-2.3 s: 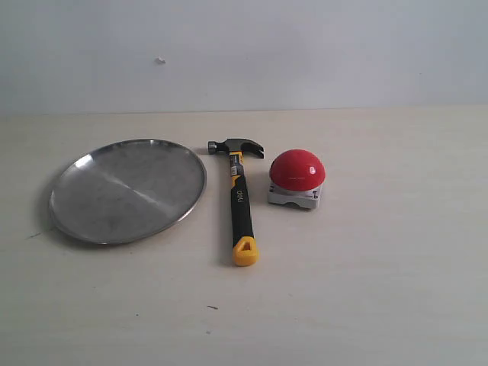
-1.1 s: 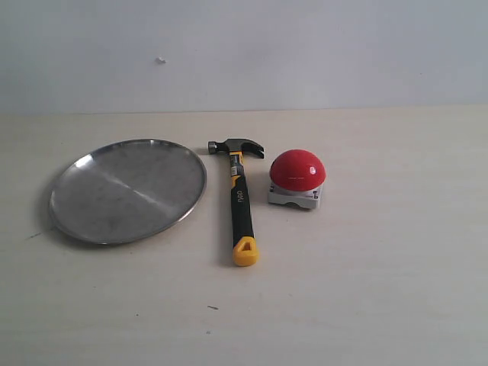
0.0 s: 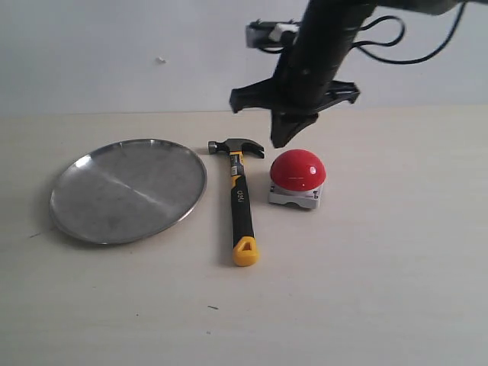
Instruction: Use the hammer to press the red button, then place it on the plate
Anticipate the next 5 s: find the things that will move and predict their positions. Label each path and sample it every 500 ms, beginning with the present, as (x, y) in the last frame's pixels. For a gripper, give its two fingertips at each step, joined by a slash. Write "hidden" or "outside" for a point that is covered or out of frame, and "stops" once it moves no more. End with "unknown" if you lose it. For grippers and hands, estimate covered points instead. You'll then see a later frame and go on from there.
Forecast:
black and yellow claw hammer: (240, 198) (240, 198) (240, 198) (240, 198) (240, 198) (240, 198) (244, 198) (254, 195) (258, 188) (256, 138) (259, 102)
robot's right gripper: (276, 144)/(276, 144) (239, 149)/(239, 149) (225, 176)/(256, 171) (222, 173)/(255, 167) (222, 176)/(256, 168) (222, 175)/(255, 167) (226, 190)/(258, 182) (233, 186)/(250, 182) (241, 176)/(259, 172) (243, 137)/(262, 133) (246, 100)/(266, 94)

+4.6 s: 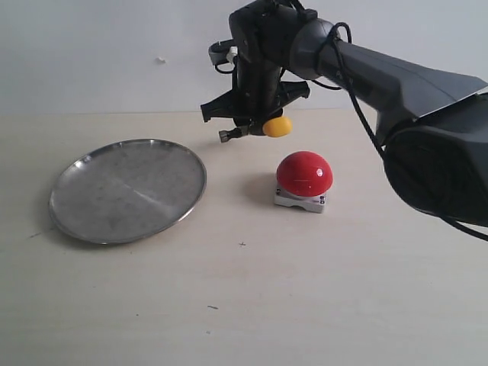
black and yellow claw hammer: (255, 128) (260, 96) (253, 77) (274, 86) (296, 96) (316, 100) (323, 96) stops
robot's left gripper: outside outside outside outside outside outside outside outside outside outside (161, 172)/(168, 170)
robot's right gripper: (244, 131)/(262, 127) (242, 101)/(261, 94) (229, 86)/(250, 78) (236, 104)/(260, 98) (280, 77)/(309, 67) (279, 57)/(311, 44) (286, 50)/(318, 40) (286, 50)/(318, 40) (286, 50)/(318, 40) (288, 49)/(320, 40) (293, 47)/(323, 42)

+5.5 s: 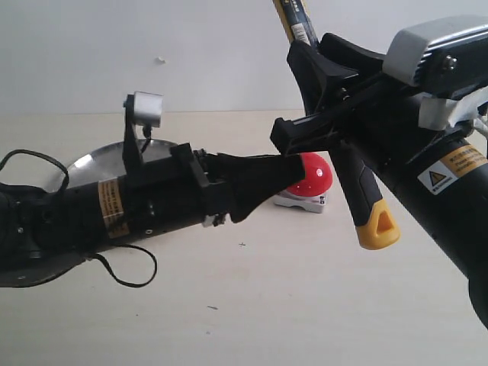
black and yellow claw hammer: (326, 98) (326, 98) (329, 95) (327, 93) (323, 91) (316, 87) (273, 75) (255, 76) (229, 70) (210, 68) (215, 76)
robot's left gripper: (284, 163)/(305, 162) (324, 170)/(356, 170) (355, 162)/(398, 160) (356, 153)/(398, 150) (366, 153)/(387, 152) (351, 149)/(371, 151) (308, 134)/(324, 134) (290, 138)/(303, 141) (268, 138)/(280, 143) (247, 128)/(255, 132) (254, 138)/(261, 143)
robot's right gripper: (293, 47)/(323, 42) (293, 47)/(323, 42) (294, 44)/(325, 39) (296, 38)/(327, 34) (296, 38)/(326, 34) (291, 40)/(323, 33) (298, 23)/(348, 8) (331, 50)/(368, 35) (306, 114)/(329, 96) (278, 85)/(289, 79) (271, 75)/(280, 70)

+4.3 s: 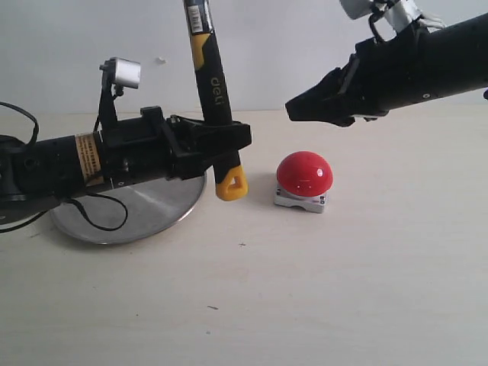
black and yellow claw hammer: (208, 66) (213, 73) (217, 80) (219, 88) (220, 97) (222, 102) (225, 91) (228, 79) (232, 77) (235, 75) (229, 78)
robot's left gripper: (248, 128)/(257, 131) (253, 133)/(260, 138) (256, 143)/(263, 148) (257, 149)/(264, 155) (261, 164)/(267, 173) (261, 167)/(267, 176) (264, 164)/(270, 172) (275, 138)/(282, 145) (287, 136)/(294, 143) (285, 134)/(293, 140) (285, 131)/(302, 145)
robot's right gripper: (284, 112)/(302, 101) (279, 75)/(289, 71) (238, 83)/(247, 76) (213, 93)/(222, 84) (206, 97)/(215, 87) (205, 100)/(214, 90) (203, 103)/(216, 91) (203, 99)/(216, 88) (201, 91)/(212, 82) (201, 87)/(206, 83) (203, 89)/(209, 86)

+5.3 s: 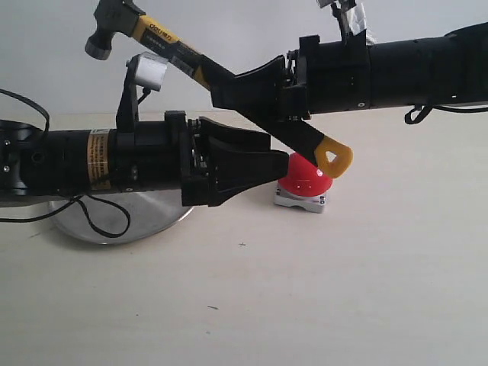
black and yellow claw hammer: (216, 81) (294, 39) (367, 40) (361, 45) (362, 44) (362, 43) (403, 42) (421, 106) (389, 172) (386, 175) (381, 109)
robot's left gripper: (278, 143)/(295, 163) (276, 180)/(277, 182) (112, 124)/(112, 125) outside outside outside outside stops
robot's right gripper: (207, 93)/(214, 89) (272, 42)/(281, 41) (340, 43)/(354, 39) (333, 49)/(346, 46) (333, 50)/(346, 46) (335, 48)/(347, 43) (406, 24)/(425, 17) (386, 131)/(405, 127) (358, 175)/(376, 172) (356, 178)/(373, 174) (350, 116)/(368, 113)

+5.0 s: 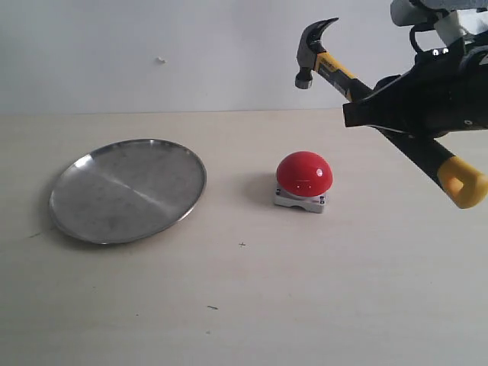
black and yellow claw hammer: (381, 109) (378, 122) (359, 118) (330, 102) (291, 94) (212, 116) (163, 132) (154, 151) (145, 171) (141, 182) (146, 180)
robot's right gripper: (350, 116)/(368, 113) (339, 157)/(356, 153) (349, 123)/(367, 119) (331, 109)/(349, 108) (247, 86)/(265, 87) (154, 117)/(173, 117) (147, 121)/(165, 121) (128, 145)/(144, 145) (119, 170)/(134, 171) (123, 181)/(138, 180) (129, 179)/(145, 177)

